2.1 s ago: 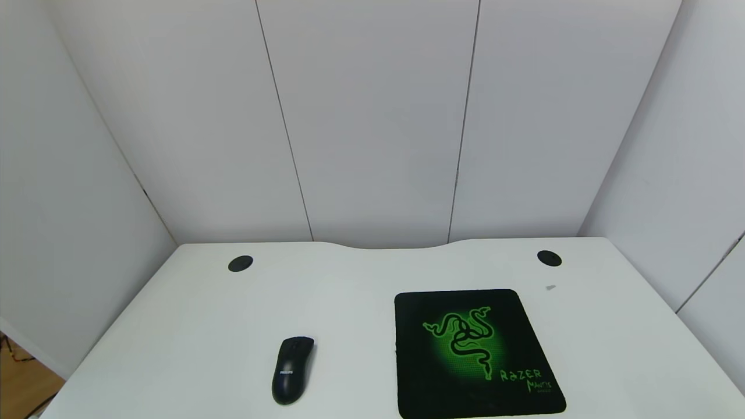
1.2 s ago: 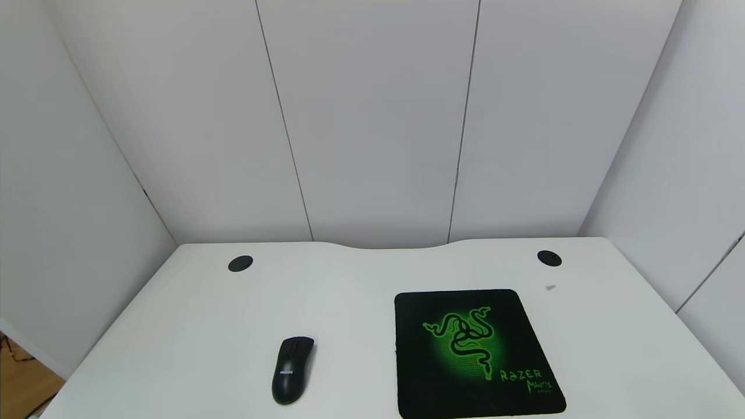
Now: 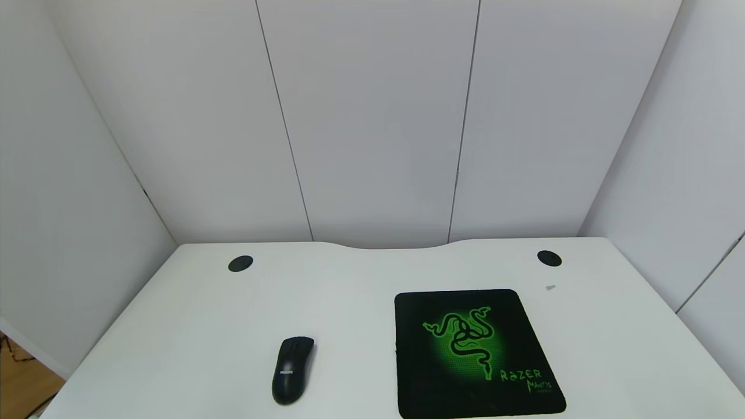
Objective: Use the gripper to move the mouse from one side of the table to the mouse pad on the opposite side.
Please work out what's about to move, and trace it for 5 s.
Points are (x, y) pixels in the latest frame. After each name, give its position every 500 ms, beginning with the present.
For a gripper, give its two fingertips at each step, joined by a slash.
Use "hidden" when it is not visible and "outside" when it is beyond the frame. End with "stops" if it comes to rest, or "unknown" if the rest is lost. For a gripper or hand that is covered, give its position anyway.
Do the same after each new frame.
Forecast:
robot's left gripper: outside outside/(58, 412) (44, 347)/(127, 358) (130, 332)/(204, 337) (192, 329)/(259, 330) (226, 343)/(286, 343) (241, 361)/(298, 360) (253, 371)/(308, 370) (260, 372)/(302, 370) (267, 372)/(296, 370) (267, 368)/(295, 366)

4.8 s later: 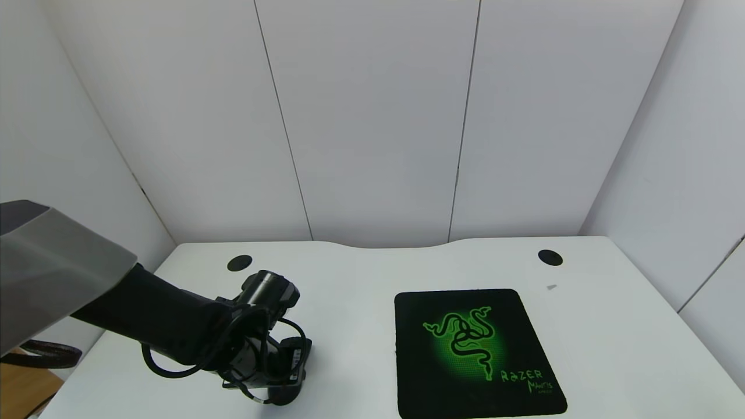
black computer mouse: (289, 371) (282, 372) (300, 355) (343, 345) (384, 340) (418, 347) (447, 360) (452, 367) stops
robot's left gripper: (267, 372)/(296, 370) (258, 371)/(288, 369) (279, 354)/(310, 350) (324, 339)/(356, 334) (363, 338)/(394, 333) (406, 344)/(436, 338) (428, 353)/(457, 348) (435, 362)/(462, 357) (435, 366)/(462, 361) (433, 366)/(464, 361) (426, 367)/(470, 360)

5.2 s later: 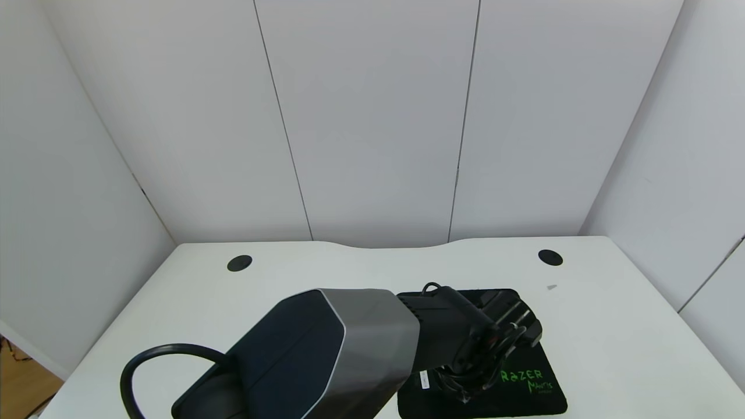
robot's left gripper: (425, 367)/(472, 360) (423, 367)/(473, 359) (401, 332)/(450, 320) (357, 299)/(405, 283) (290, 272)/(337, 254) (223, 267)/(277, 249) (149, 258)/(212, 245) (65, 252)/(142, 249) outside/(21, 302) outside outside

